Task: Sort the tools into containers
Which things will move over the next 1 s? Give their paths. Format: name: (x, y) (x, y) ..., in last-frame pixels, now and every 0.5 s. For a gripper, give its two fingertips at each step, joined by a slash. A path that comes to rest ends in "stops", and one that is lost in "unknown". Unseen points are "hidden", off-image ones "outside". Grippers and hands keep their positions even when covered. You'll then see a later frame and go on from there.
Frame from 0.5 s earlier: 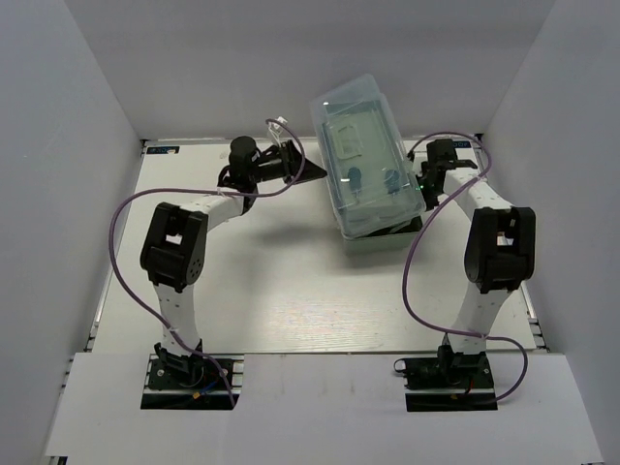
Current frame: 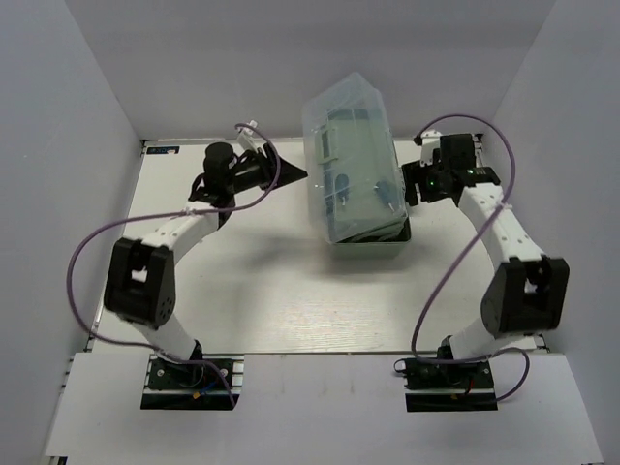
green toolbox with clear lid: (356, 169) (368, 179) (368, 179)
robot's left gripper: (300, 176)/(307, 173) (289, 192)/(298, 189) (250, 231)/(276, 229)
robot's right gripper: (407, 198)/(430, 191) (425, 188)/(449, 182) (422, 227)/(449, 222)

